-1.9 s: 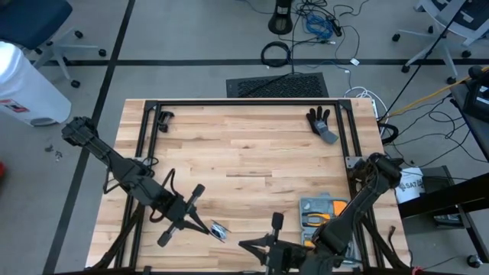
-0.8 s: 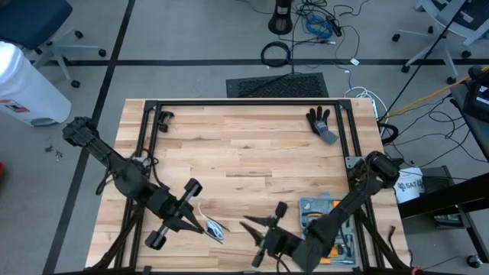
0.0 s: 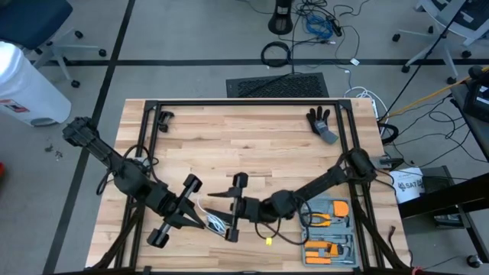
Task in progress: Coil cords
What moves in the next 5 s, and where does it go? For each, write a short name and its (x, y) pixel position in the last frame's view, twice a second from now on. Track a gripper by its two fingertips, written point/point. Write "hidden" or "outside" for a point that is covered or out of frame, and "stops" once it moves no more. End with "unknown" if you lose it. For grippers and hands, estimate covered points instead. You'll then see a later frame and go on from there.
black spool of white wire: (217, 224) (221, 228) (219, 229) (223, 229) (218, 236) (213, 237) (215, 235) (213, 238) (214, 237) stops
robot's left gripper: (204, 227)/(204, 228) (208, 231)/(208, 231) (209, 232)/(208, 232) (211, 232)/(211, 232) (206, 237)/(206, 237) (201, 239)/(201, 239) (204, 237)/(204, 237) (202, 241)/(202, 241) (202, 240)/(202, 240) (207, 239)/(207, 239) (209, 238)/(209, 238)
robot's right gripper: (206, 208)/(208, 195) (202, 201)/(204, 188) (201, 199)/(201, 189) (199, 196)/(199, 196) (201, 211)/(201, 211) (208, 221)/(208, 221) (216, 235)/(216, 235) (224, 240)/(224, 240) (230, 238)/(230, 238) (229, 235)/(229, 235) (227, 233)/(227, 233)

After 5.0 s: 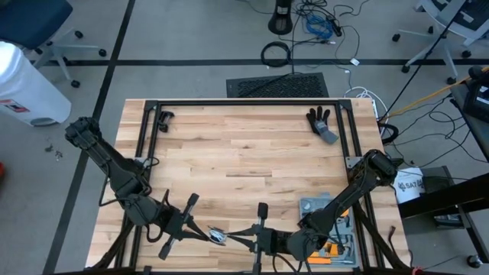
black spool of white wire: (218, 236) (217, 235) (220, 230) (222, 223) (222, 214) (223, 208) (225, 204) (226, 204) (227, 205) stops
robot's left gripper: (209, 238)/(209, 238) (208, 236)/(208, 236) (213, 232)/(213, 232) (213, 228)/(213, 228) (215, 218)/(215, 218) (217, 212)/(217, 212) stops
robot's right gripper: (227, 233)/(227, 233) (227, 240)/(227, 240) (226, 233)/(226, 233) (225, 229)/(225, 229) (223, 222)/(223, 222) (222, 214)/(222, 214) (222, 206)/(222, 206) (222, 215)/(222, 211) (231, 232)/(230, 223) (268, 236)/(267, 226) (254, 219)/(255, 210)

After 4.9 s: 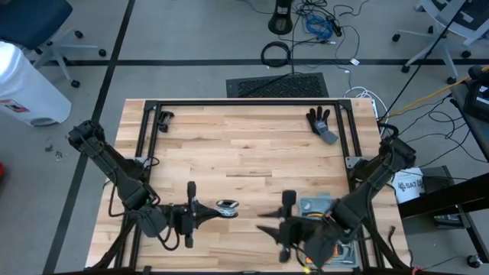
robot's right gripper: (258, 226)/(258, 217) (246, 212)/(246, 203) (245, 212)/(244, 204) (242, 214)/(241, 206) (238, 209)/(238, 202) (234, 208)/(234, 207) (234, 210)/(233, 206) (233, 212)/(232, 206) (232, 211)/(232, 210) (237, 211)/(237, 208) (242, 222)/(240, 213)

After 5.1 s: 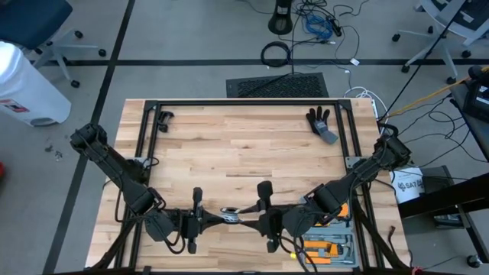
black spool of white wire: (230, 215) (229, 215) (229, 214) (233, 202) (239, 191) (243, 174) (250, 152) (249, 152) (245, 161) (245, 164) (245, 167)
robot's left gripper: (224, 220)/(224, 220) (224, 220)/(224, 220) (224, 221)/(224, 221) (224, 211)/(224, 220) (219, 213)/(219, 222) (214, 235)/(214, 243) (223, 259)/(222, 267) (223, 262)/(222, 271) (221, 269)/outside outside outside
robot's right gripper: (241, 222)/(240, 213) (233, 213)/(233, 204) (233, 210)/(233, 210) (238, 197)/(238, 197) (246, 189)/(246, 189) (251, 171)/(251, 171) (257, 150)/(257, 150) (253, 152)/(253, 152) (247, 163)/(247, 163) (247, 168)/(248, 166) (251, 176)/(252, 169)

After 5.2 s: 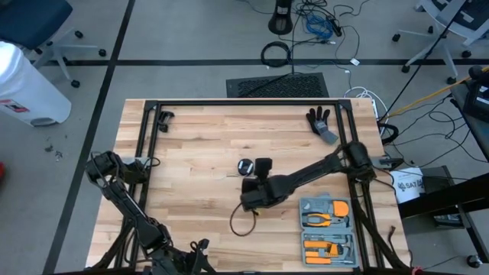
robot's left gripper: outside (220, 232)/(219, 241) (216, 193)/(216, 194) (227, 178)/(227, 179) (224, 184)/(224, 185) (215, 180)/(215, 181) (203, 174)/(203, 175) (198, 169)/(198, 170) (196, 163)/(196, 164) (190, 163)/(190, 164) (190, 167)/(190, 168)
robot's right gripper: (255, 179)/(255, 171) (275, 189)/(274, 183) (297, 179)/(297, 179) (298, 184)/(298, 184) (291, 186)/(291, 186) (290, 178)/(290, 178) (293, 168)/(293, 168) (296, 164)/(296, 164) (296, 165)/(296, 165) (296, 160)/(296, 160) (296, 160)/(296, 160)

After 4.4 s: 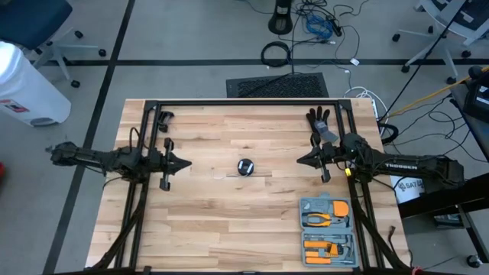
robot's right gripper: (296, 161)/(296, 161) (296, 160)/(296, 160) (297, 153)/(297, 153) (305, 148)/(305, 148) (305, 154)/(305, 154) (305, 158)/(305, 158) (306, 167)/(306, 167) stops

